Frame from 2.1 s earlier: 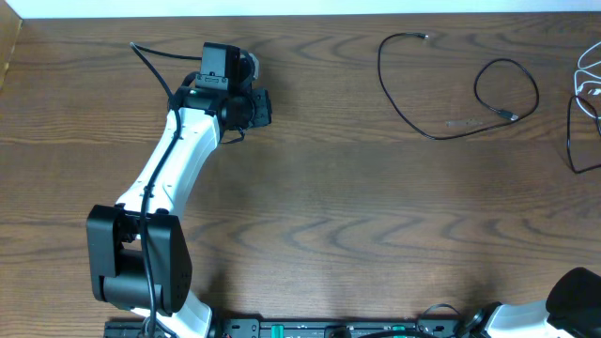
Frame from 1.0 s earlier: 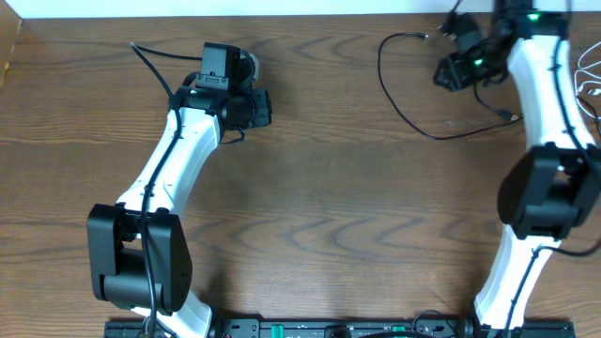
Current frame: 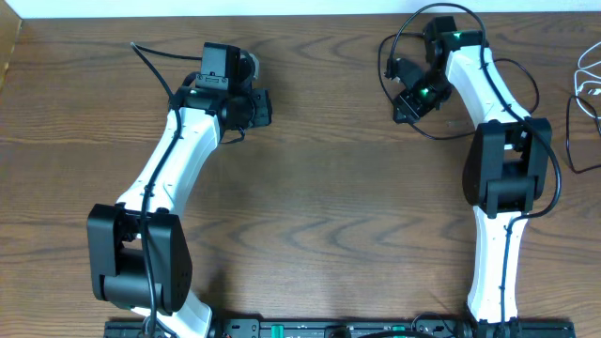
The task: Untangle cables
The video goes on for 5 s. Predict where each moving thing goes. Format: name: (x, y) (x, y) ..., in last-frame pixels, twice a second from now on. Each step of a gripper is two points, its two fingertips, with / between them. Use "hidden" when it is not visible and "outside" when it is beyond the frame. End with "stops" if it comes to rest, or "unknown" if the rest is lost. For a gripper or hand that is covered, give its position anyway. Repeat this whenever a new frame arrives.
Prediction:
black USB cable: (457, 92) (457, 92) (457, 92) (481, 90) (511, 88) (541, 93) (569, 127) (580, 149) (570, 145) (554, 117) (554, 117)
thin black looped cable: (584, 137) (584, 137) (584, 137) (584, 137) (583, 137) (585, 139) (593, 148) (592, 155) (585, 156) (578, 150) (580, 153)
robot's left gripper: (261, 111)/(271, 110) (260, 114)/(271, 112) (260, 114)/(271, 112) (260, 114)/(271, 112) (260, 114)/(271, 112) (260, 114)/(271, 112) (260, 114)/(271, 112) (260, 114)/(271, 112) (264, 114)/(275, 113) (260, 116)/(284, 114) (253, 118)/(292, 114)
robot's right gripper: (396, 120)/(408, 110) (399, 127)/(408, 120) (407, 126)/(415, 121) (412, 123)/(412, 123) (451, 57)/(451, 57) outside outside outside outside (599, 43)/outside (506, 47)/(561, 43)

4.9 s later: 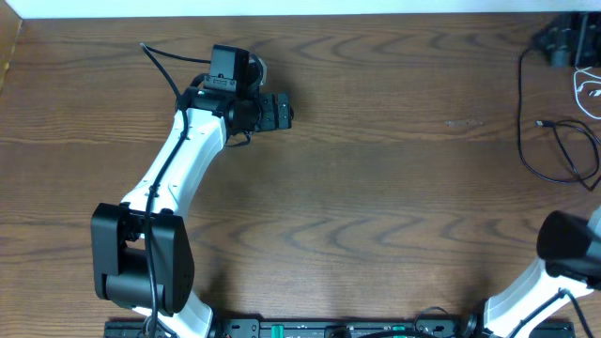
robot's left gripper: (252, 118)/(292, 114) (252, 118)/(292, 114) (252, 118)/(292, 114) (252, 118)/(292, 114) (252, 118)/(292, 114) (252, 118)/(292, 114) (252, 118)/(292, 114) (252, 118)/(292, 114) (245, 138)/(285, 135) (224, 106)/(269, 107) (182, 151)/(230, 151)
robot's right gripper: (526, 41)/(575, 40) (476, 57)/(530, 44) (484, 62)/(541, 52) (472, 71)/(540, 47) (444, 150)/(502, 130) (437, 185)/(493, 168) (432, 197)/(484, 181) stops

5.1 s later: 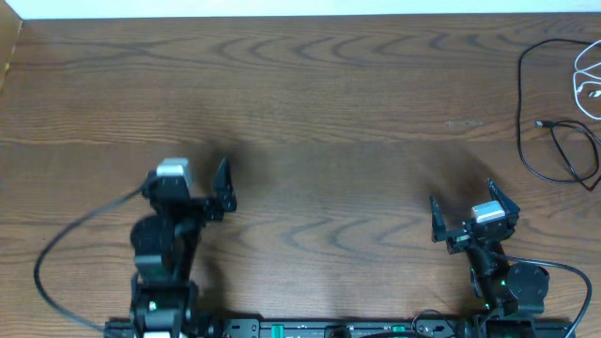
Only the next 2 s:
robot's left gripper: (179, 163)/(227, 163) (182, 186)/(230, 189) stops

